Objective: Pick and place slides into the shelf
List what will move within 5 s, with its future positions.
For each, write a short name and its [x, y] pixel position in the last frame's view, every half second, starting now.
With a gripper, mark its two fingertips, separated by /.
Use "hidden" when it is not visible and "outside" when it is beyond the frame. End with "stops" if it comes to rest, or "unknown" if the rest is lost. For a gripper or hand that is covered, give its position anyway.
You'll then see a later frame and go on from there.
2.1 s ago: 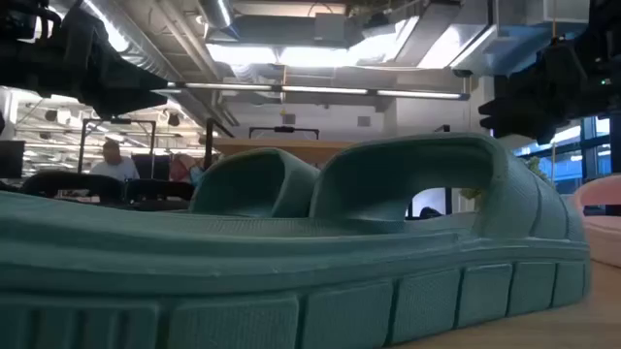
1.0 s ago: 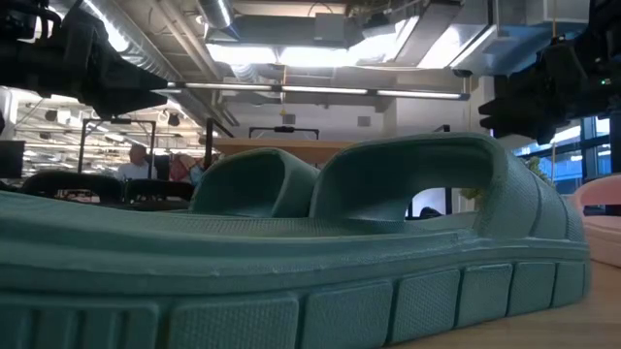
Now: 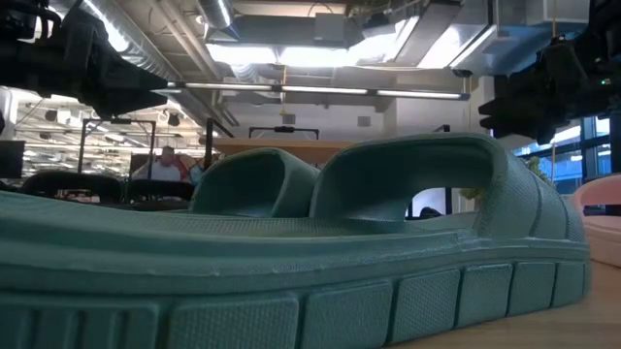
robot's right gripper: [478, 111]/[479, 123] [478, 110]/[479, 124] [478, 108]/[480, 126] [477, 103]/[479, 121] [477, 102]/[478, 118] [477, 104]/[478, 119] [482, 50]/[475, 64] [515, 88]/[504, 98] outside outside outside

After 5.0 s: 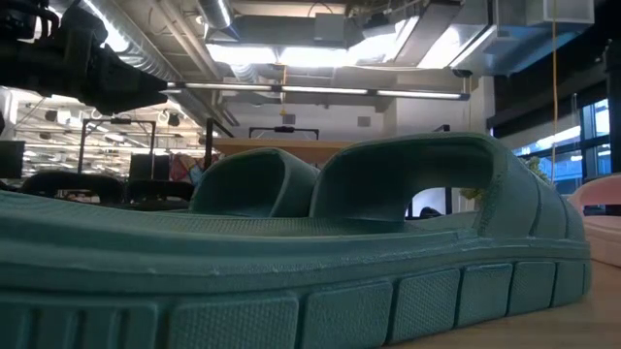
pink slide sandal: hidden hidden hidden [550, 116] [471, 136] [440, 190] [442, 207] stops
robot's right gripper: outside outside outside [516, 115]/[516, 115] [418, 139]/[418, 139] [415, 186]/[415, 186] [419, 205]/[419, 205] [418, 209]/[419, 203] [419, 214]/[420, 200] [419, 216]/[423, 202] [416, 211]/[422, 198]

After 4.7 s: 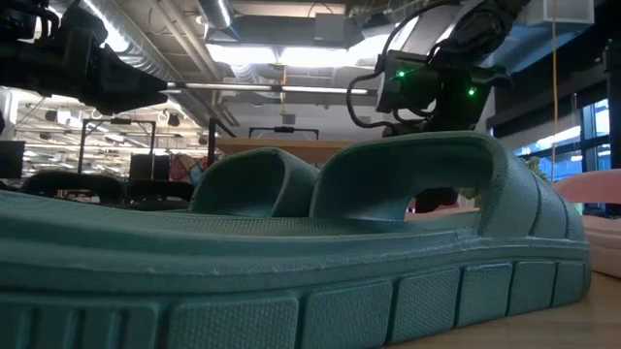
pink slide sandal: [442, 211] [442, 211] [442, 211] [442, 211] [442, 211] [435, 211] [422, 212] [415, 212] stops
robot's right gripper: [418, 217]/[423, 203] [414, 196]/[420, 185] [431, 174]/[431, 174] [527, 187]/[498, 203] [494, 222]/[472, 225] [441, 218]/[431, 217] [420, 216]/[417, 214] [415, 215]/[413, 211] [412, 198]/[409, 196] [499, 128]/[475, 140] outside/[619, 167]

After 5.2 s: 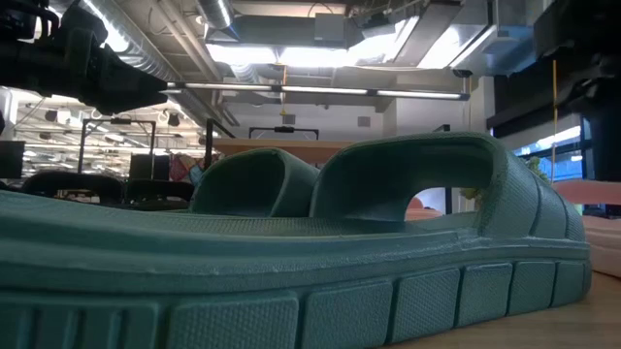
pink slide sandal: [602, 226] [602, 224] [602, 224] [602, 224] [576, 184] [543, 133] [510, 82] [436, 122] hidden [411, 192] [408, 190]
robot's right gripper: outside/[608, 185] outside/[584, 167] outside/[608, 186] outside/[610, 188] [619, 196]/[619, 195] [554, 119]/[554, 119] [457, 90]/[457, 90] [400, 117]/[400, 117] [373, 158]/[373, 158] [376, 178]/[376, 178] [372, 176]/[372, 174]

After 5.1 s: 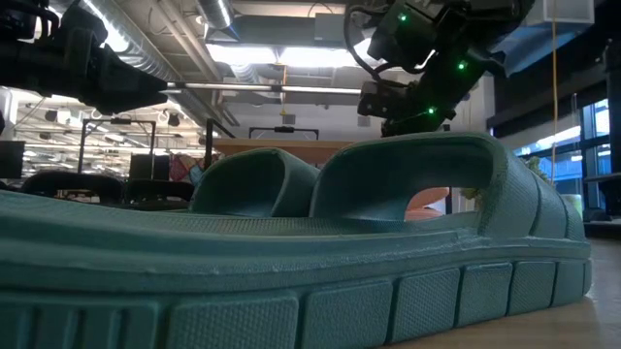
pink slide sandal: [408, 190] [403, 196] [398, 202] [394, 207] hidden hidden hidden hidden hidden hidden hidden
robot's right gripper: [372, 176]/[372, 174] [373, 190]/[373, 187] [373, 193]/[374, 190] [372, 197]/[375, 186] [373, 197]/[376, 186] [373, 197]/[375, 185] [375, 199]/[377, 187] [371, 196]/[372, 176] [404, 163]/[401, 159] [484, 198]/[445, 201] [479, 200]/[438, 208]

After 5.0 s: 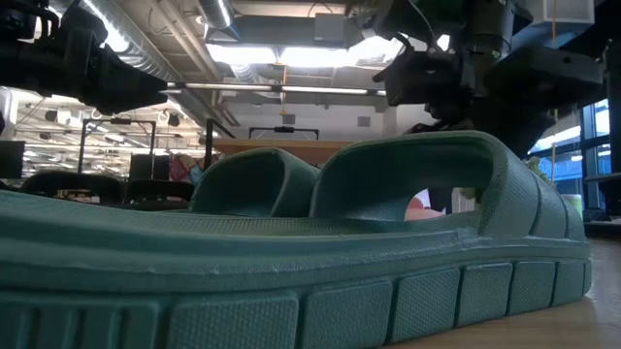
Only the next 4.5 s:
robot's right gripper: [479, 200]/[438, 208] [467, 204]/[428, 209] [462, 215]/[424, 218] [443, 218]/[413, 219] [400, 212]/[383, 211] [382, 209]/[373, 208] [378, 208]/[372, 208] [368, 181]/[360, 185] [408, 115]/[392, 139] outside/[399, 31]

